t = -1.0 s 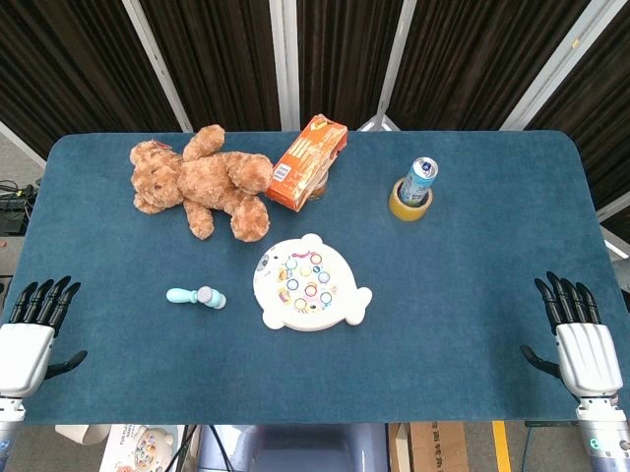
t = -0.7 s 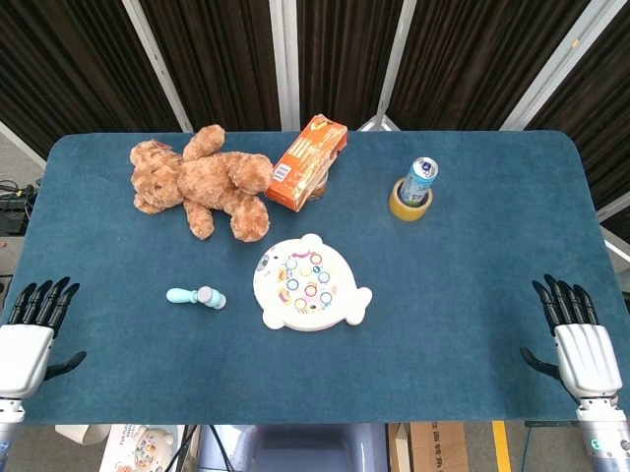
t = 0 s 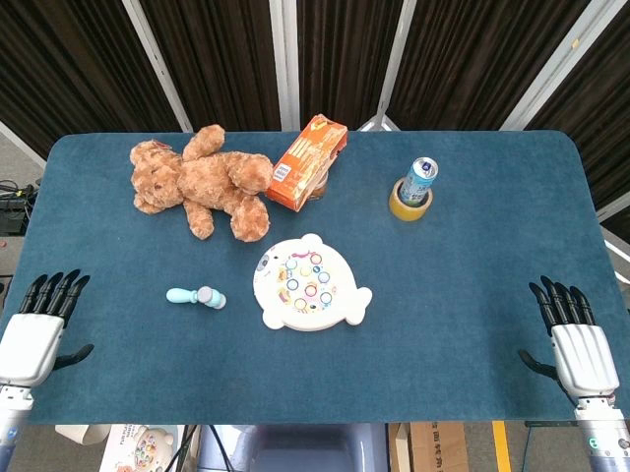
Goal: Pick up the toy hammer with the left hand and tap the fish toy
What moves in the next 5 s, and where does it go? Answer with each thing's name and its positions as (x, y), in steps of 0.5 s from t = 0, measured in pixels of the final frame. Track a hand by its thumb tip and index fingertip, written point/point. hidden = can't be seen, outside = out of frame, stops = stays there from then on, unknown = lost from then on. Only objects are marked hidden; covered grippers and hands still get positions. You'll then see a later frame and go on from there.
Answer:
light blue toy hammer: (198, 297) (198, 297) (198, 297) (198, 297) (198, 297) (199, 296) (202, 292) (208, 280) (220, 265) (259, 258) (273, 256)
left robot hand: (93, 345)/(90, 276) (140, 322)/(143, 271) (179, 304)/(182, 277) (196, 302)/(200, 281) (199, 301)/(202, 282) (200, 299)/(202, 283) (202, 294)/(204, 280) (207, 286)/(210, 271) (219, 273)/(222, 257) (258, 265)/(263, 247) (273, 262)/(277, 245)

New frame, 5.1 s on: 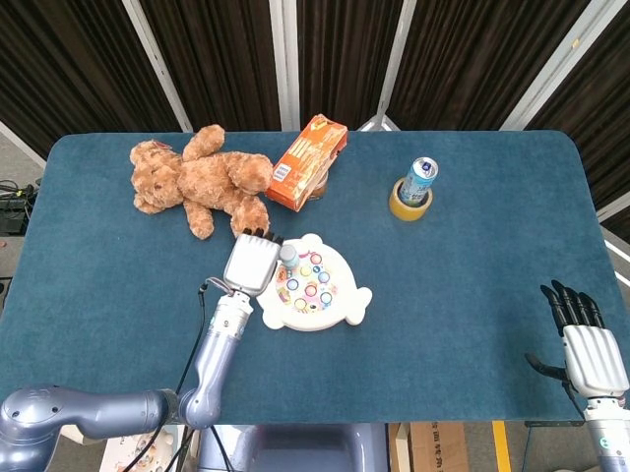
light blue toy hammer: (276, 256) (278, 255) (280, 256) (287, 257) (293, 259) (291, 262) (283, 260) (252, 258) (190, 271) (187, 281) (195, 287)
left robot hand: (276, 262)/(280, 245) (277, 261)/(283, 243) (279, 262)/(285, 244) (286, 264)/(292, 245) (292, 267)/(298, 246) (290, 269)/(298, 250) (282, 267)/(289, 248) (249, 265)/(255, 247) (190, 278)/(193, 261) (188, 288)/(191, 270) (196, 296)/(199, 277)

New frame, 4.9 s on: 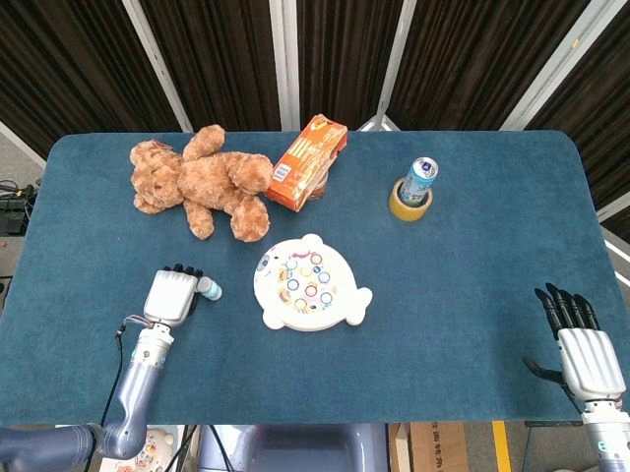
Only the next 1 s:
left robot hand: (197, 294)/(200, 277) (194, 302)/(198, 274) (190, 305)/(197, 254)

